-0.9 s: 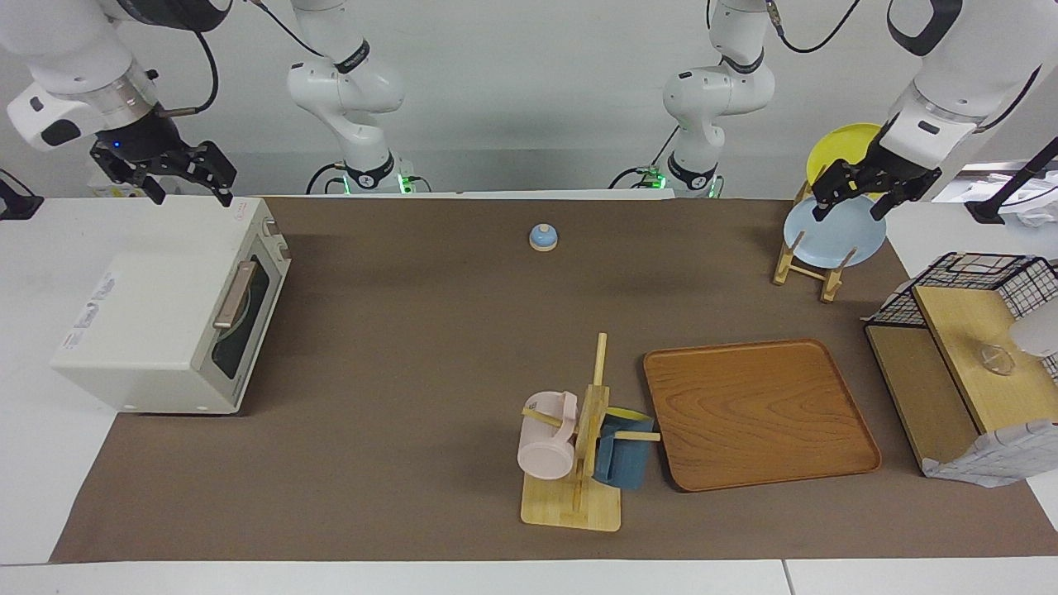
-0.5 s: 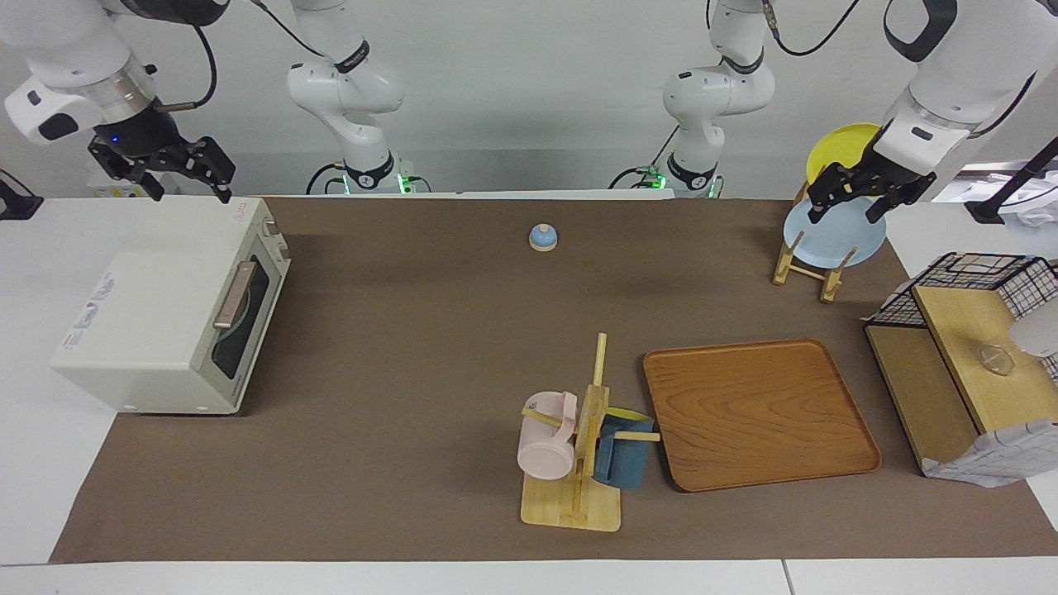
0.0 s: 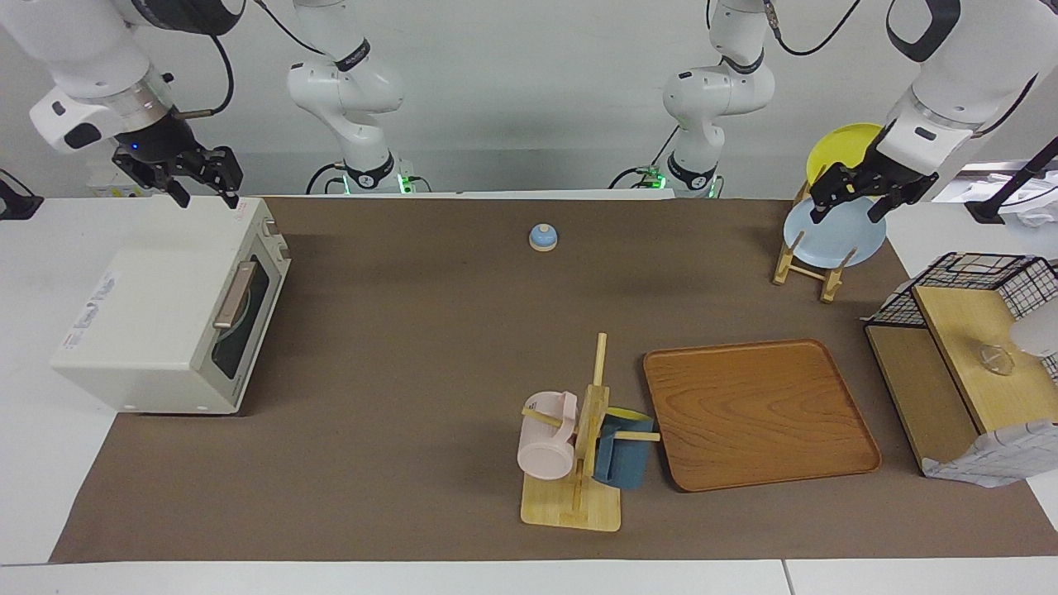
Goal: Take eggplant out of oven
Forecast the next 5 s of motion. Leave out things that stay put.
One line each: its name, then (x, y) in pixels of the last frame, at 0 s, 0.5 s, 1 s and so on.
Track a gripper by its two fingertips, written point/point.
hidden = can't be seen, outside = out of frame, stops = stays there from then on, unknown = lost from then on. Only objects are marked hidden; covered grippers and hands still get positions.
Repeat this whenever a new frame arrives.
toaster oven door: (243, 326) (243, 326) (243, 326) (252, 327) (279, 334) (299, 342) stops
pale green plate: hidden hidden hidden hidden (239, 312) (244, 313) (249, 314) (253, 317) (258, 319) (301, 310) (436, 317)
dark purple eggplant: hidden hidden hidden hidden (211, 342) (220, 339) (222, 340) (224, 341) (237, 343) (297, 338) (430, 342)
robot's right gripper: (187, 202)/(233, 204) (237, 275)/(239, 275) (234, 287)/(234, 287) (256, 293)/(257, 293) (324, 333)/(324, 333) (345, 360)/(346, 360) (317, 321)/(344, 324) (286, 318)/(312, 322) (294, 318)/(296, 318) (351, 308)/(352, 308) (521, 332)/(522, 333)

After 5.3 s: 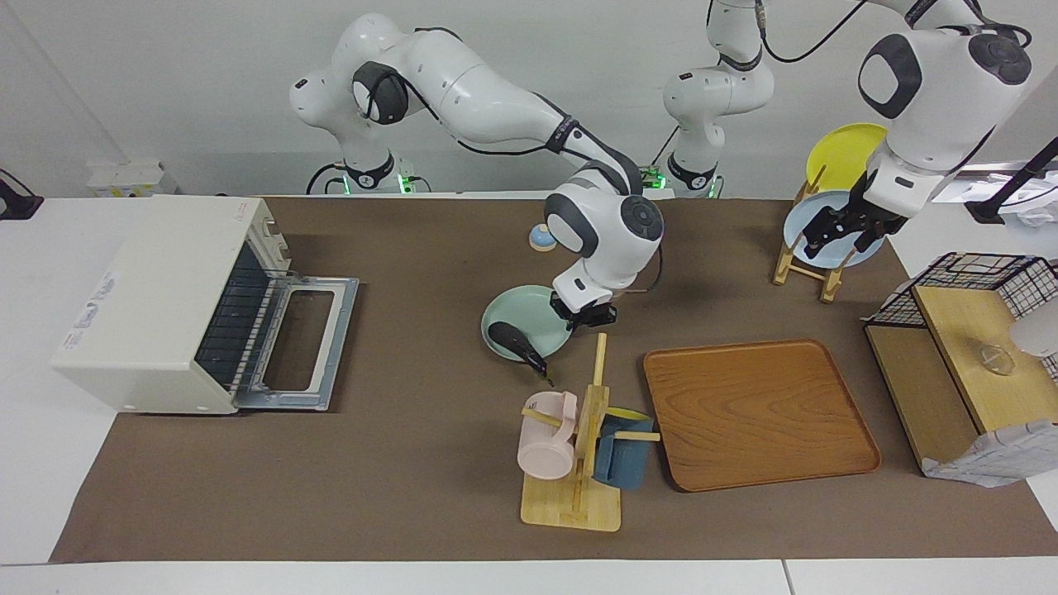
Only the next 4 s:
toaster oven door: (299, 342) (299, 342) (299, 342) (299, 342) (299, 342) (299, 342) (298, 341) (264, 329) (245, 326)
pale green plate: (526, 322) (556, 328) stops
dark purple eggplant: (517, 345) (545, 349) (547, 350) (548, 351) (593, 355) (708, 386) (770, 432) (745, 429) (730, 432)
robot's left gripper: (812, 254)/(859, 247) (786, 278)/(829, 267) (632, 320)/(670, 305) (531, 348)/(567, 335) (542, 344)/(558, 336) (715, 366)/(734, 360) (751, 409)/(772, 405) (747, 385)/(797, 377) (802, 322)/(850, 310)
robot's right gripper: (568, 329)/(569, 329) (595, 341)/(612, 347) (477, 327)/(490, 330) (376, 350)/(376, 350) (363, 345)/(363, 345) (352, 346)/(353, 346) (345, 345)/(345, 345) (296, 316)/(300, 316) (227, 278)/(276, 279)

